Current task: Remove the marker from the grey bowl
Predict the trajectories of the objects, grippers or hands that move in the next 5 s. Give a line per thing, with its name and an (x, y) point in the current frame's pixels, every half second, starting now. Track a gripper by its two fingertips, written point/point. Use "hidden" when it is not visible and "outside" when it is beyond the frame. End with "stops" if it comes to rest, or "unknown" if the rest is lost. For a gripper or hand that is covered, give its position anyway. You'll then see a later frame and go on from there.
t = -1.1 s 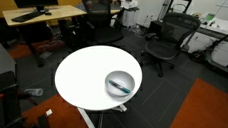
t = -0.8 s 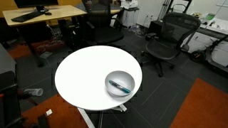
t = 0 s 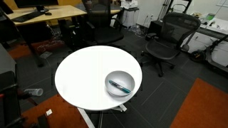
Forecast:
gripper: (13, 25)/(11, 13) (46, 29)/(49, 15) (73, 37)/(80, 22) (92, 51)/(103, 37) (104, 67)/(116, 55) (109, 74)/(119, 64) (113, 80)/(123, 70) (115, 85)/(125, 76) (116, 91)/(125, 82) (119, 93)/(125, 85) (122, 90)/(124, 88)

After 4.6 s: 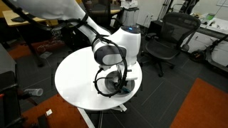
teal marker: (120, 87) (120, 86) (120, 76) (120, 63) (104, 56) (83, 61) (82, 70) (82, 79) (83, 88) (85, 84) (84, 87)
gripper: (120, 92)/(125, 86) (122, 90)/(124, 88) (125, 83)/(127, 80) (125, 67)/(126, 65) (109, 58)/(109, 55) (88, 63)/(89, 60) (81, 76)/(82, 73) (82, 85)/(83, 82) (86, 89)/(88, 84) (89, 88)/(92, 76) (86, 74)/(88, 61)

